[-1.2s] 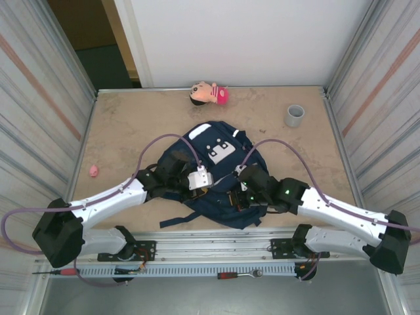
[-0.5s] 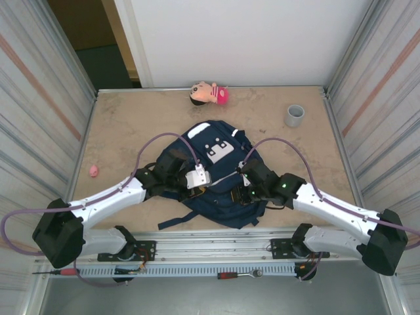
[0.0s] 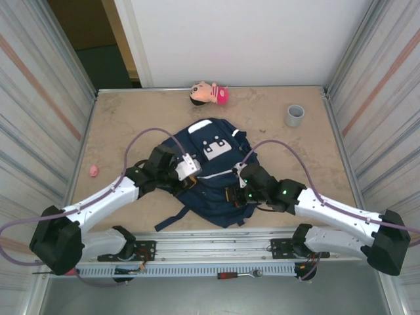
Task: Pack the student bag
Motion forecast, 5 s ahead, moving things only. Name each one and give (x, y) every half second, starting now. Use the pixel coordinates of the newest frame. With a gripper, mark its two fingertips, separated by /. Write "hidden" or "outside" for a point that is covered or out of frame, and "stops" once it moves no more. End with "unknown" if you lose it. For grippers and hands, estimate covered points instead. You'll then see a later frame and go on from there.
navy blue backpack: (211, 171) (207, 168) (207, 168) (207, 168) (205, 171) (203, 173) (202, 173) (201, 174) (200, 176) (201, 175) (204, 173)
robot's left gripper: (194, 179)/(194, 179) (178, 165)/(186, 178) (194, 179)/(195, 194) (193, 185)/(193, 186) (182, 183)/(182, 185) (186, 181)/(187, 197) (202, 187)/(202, 189) (188, 185)/(189, 189) (208, 182)/(209, 196) (211, 187)/(211, 188) (209, 188)/(209, 189)
robot's right gripper: (228, 195)/(228, 195) (206, 198)/(206, 198) (205, 199)/(205, 199) (215, 190)/(215, 190) (223, 193)/(223, 193) (211, 201)/(211, 201) (214, 196)/(214, 196) (227, 190)/(227, 190) (226, 193)/(226, 193) (232, 186)/(232, 186) (231, 180)/(231, 180)

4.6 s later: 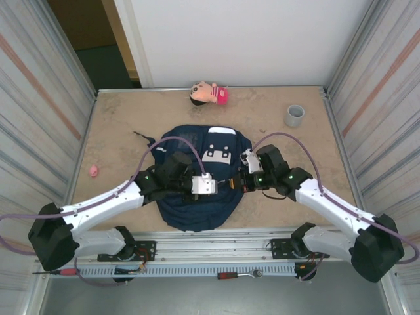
navy blue backpack: (201, 175) (204, 173) (206, 171) (206, 170) (206, 169) (209, 170) (212, 171) (220, 173) (223, 174) stops
robot's left gripper: (210, 188)/(210, 189) (209, 185)/(209, 191) (186, 160)/(197, 172) (175, 171)/(188, 173) (182, 174)/(197, 177) (149, 158)/(165, 152) (170, 168)/(184, 165) (172, 159)/(191, 157) (115, 148)/(143, 146) (122, 158)/(146, 160) (123, 149)/(147, 151)
robot's right gripper: (232, 183)/(232, 183) (232, 179)/(232, 179) (242, 157)/(251, 158) (228, 178)/(237, 180) (235, 183)/(244, 186) (247, 152)/(258, 159) (242, 158)/(253, 164) (259, 157)/(273, 166) (292, 130)/(317, 135) (281, 159)/(303, 160) (277, 148)/(299, 148)

